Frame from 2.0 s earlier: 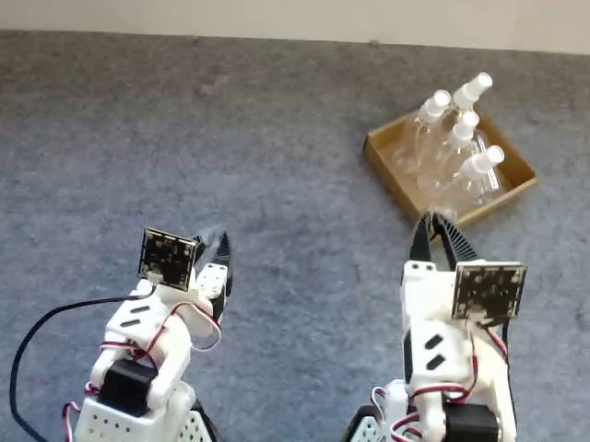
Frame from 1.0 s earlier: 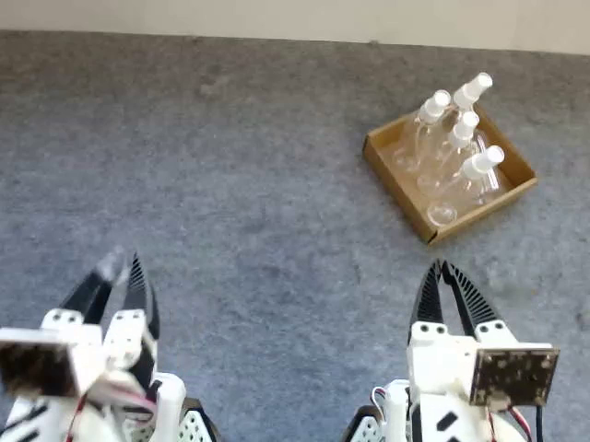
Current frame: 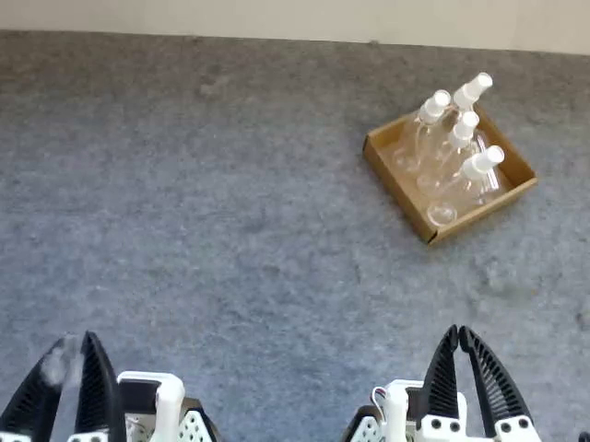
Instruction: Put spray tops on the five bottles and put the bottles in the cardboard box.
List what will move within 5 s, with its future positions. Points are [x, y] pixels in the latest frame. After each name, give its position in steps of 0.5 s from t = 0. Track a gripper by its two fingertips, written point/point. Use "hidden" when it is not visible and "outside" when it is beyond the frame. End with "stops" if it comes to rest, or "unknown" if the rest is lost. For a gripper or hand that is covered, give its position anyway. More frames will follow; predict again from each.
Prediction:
left gripper: [69, 336]/[88, 331] [121, 265]/[136, 270] [125, 257]/[139, 258] [138, 273]/[152, 273] [152, 295]/[165, 296] [154, 313]/[167, 314] [161, 324]/[174, 325] stops
right gripper: [454, 324]/[463, 325] [417, 272]/[424, 273] [394, 289]/[401, 289] [378, 308]/[384, 306] [371, 319]/[377, 317] [371, 319]/[377, 317] [375, 318]/[381, 316] [386, 316]/[392, 316] [396, 315]/[403, 316] stops

